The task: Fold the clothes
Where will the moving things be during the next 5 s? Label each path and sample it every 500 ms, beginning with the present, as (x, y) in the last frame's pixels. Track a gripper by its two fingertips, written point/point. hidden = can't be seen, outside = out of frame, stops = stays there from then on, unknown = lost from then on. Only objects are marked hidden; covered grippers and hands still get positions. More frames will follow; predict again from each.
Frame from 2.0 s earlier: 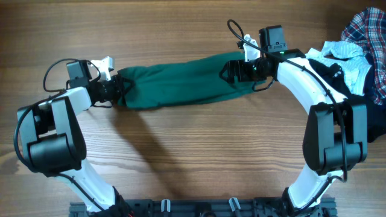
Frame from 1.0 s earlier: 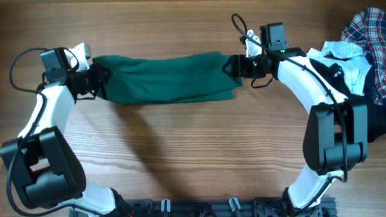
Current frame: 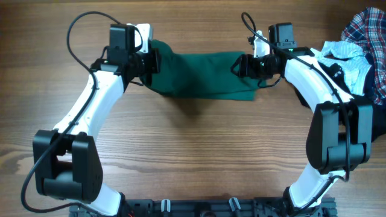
green cloth: (202, 74) (190, 73) (170, 75) (159, 75) (159, 75) (169, 73) (187, 71) (193, 72) (199, 73) (203, 73) (204, 73)
robot's left gripper: (158, 56)/(159, 56) (130, 59)/(131, 59) (118, 64)/(119, 63) (105, 63)/(106, 62) (105, 63)/(106, 62) (128, 50)/(128, 49) (182, 49)/(182, 49) (197, 57)/(197, 57) (197, 56)/(198, 56) (197, 56)/(198, 56) (191, 55)/(204, 57)
robot's right gripper: (232, 70)/(245, 71) (234, 69)/(234, 69) (221, 68)/(221, 68) (220, 70)/(220, 70) (219, 75)/(219, 75) (218, 76)/(218, 76) (217, 76)/(217, 76) (216, 76)/(218, 76) (205, 73)/(220, 75) (221, 66)/(239, 70) (221, 62)/(241, 65)

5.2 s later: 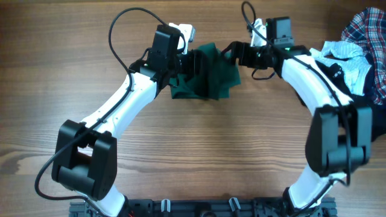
robot's left gripper: (188, 54)/(206, 57) (194, 50)/(213, 55) (188, 58)/(190, 58) (193, 56)/(193, 56) (191, 55)/(191, 55) (182, 55)/(185, 55) (166, 55)/(192, 61) (155, 66)/(178, 65) (164, 76)/(180, 72) (170, 79)/(184, 74) (177, 78)/(186, 74)
robot's right gripper: (224, 53)/(244, 57) (238, 47)/(253, 49) (226, 55)/(227, 55) (224, 59)/(224, 59) (226, 61)/(226, 61) (229, 55)/(232, 55) (237, 38)/(255, 42) (246, 47)/(267, 52) (246, 48)/(267, 53) (246, 47)/(267, 51) (246, 41)/(266, 45)

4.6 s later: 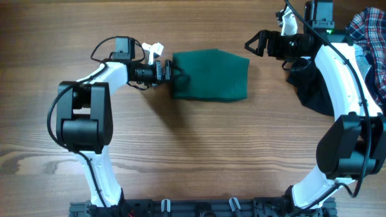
green cloth: (210, 76) (210, 76) (224, 76) (227, 75) (189, 56) (138, 46) (91, 51) (63, 53) (56, 50) (55, 46) (55, 42)
robot's left gripper: (171, 77)/(184, 73) (178, 78)/(187, 74) (186, 77)/(196, 73) (198, 79)/(198, 79) (161, 64)/(161, 64) (116, 60)/(116, 60) (72, 75)/(72, 75) (50, 81)/(50, 81) (46, 72)/(46, 72) (57, 74)/(51, 60) (63, 76)/(55, 57)
robot's right gripper: (246, 46)/(267, 50) (246, 41)/(266, 45) (246, 42)/(266, 46) (246, 42)/(266, 46) (246, 43)/(266, 47) (246, 43)/(266, 47) (246, 41)/(266, 46) (244, 42)/(264, 46) (237, 42)/(257, 47) stops

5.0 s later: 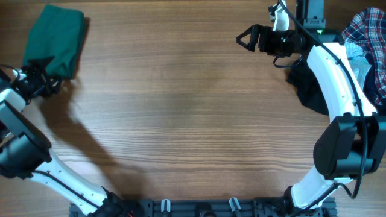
green cloth: (55, 42) (55, 42) (55, 42) (55, 42) (55, 43) (54, 45) (54, 49) stops
robot's left gripper: (63, 76)/(55, 57) (46, 65)/(47, 49) (61, 31)/(61, 31) (46, 49)/(46, 49) (46, 66)/(46, 66) (48, 73)/(48, 73) (53, 79)/(53, 79) (61, 79)/(61, 79) (49, 73)/(63, 59) (37, 58)/(45, 51) (25, 37)/(25, 37)

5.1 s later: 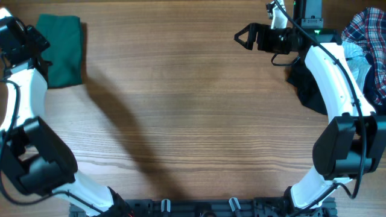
robot's left gripper: (25, 35)/(25, 35) (37, 43)/(37, 43) (40, 55)/(40, 55) (36, 48)/(36, 48) (18, 13)/(18, 13) (91, 31)/(101, 29) (147, 51)/(174, 54) (169, 56)/(196, 63) stops
robot's right gripper: (236, 38)/(256, 41) (238, 43)/(260, 47) (239, 42)/(261, 47) (239, 42)/(261, 47) (239, 41)/(261, 47) (245, 45)/(270, 51) (312, 31)/(342, 45) (384, 59)/outside outside outside (374, 81)/(378, 89)

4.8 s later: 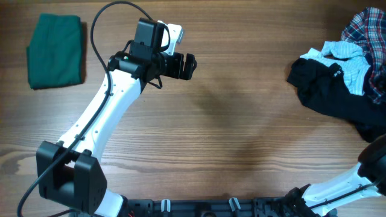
plaid shirt: (370, 46) (370, 42) (370, 39) (338, 43) (308, 48) (293, 47) (248, 50) (246, 57) (273, 67) (300, 77) (311, 81)
light blue garment: (345, 63) (346, 64) (346, 64) (345, 66) (343, 71) (327, 78) (293, 81) (279, 82) stops
robot's left gripper: (168, 57)/(195, 64) (168, 58)/(195, 65) (168, 58)/(195, 65) (168, 57)/(195, 63) (148, 55)/(175, 57) (120, 51)/(147, 45) (95, 51)/(122, 41) stops
robot's right gripper: (374, 79)/(383, 98) (376, 81)/(379, 87) outside (373, 20)/(373, 20) outside outside outside outside outside outside outside

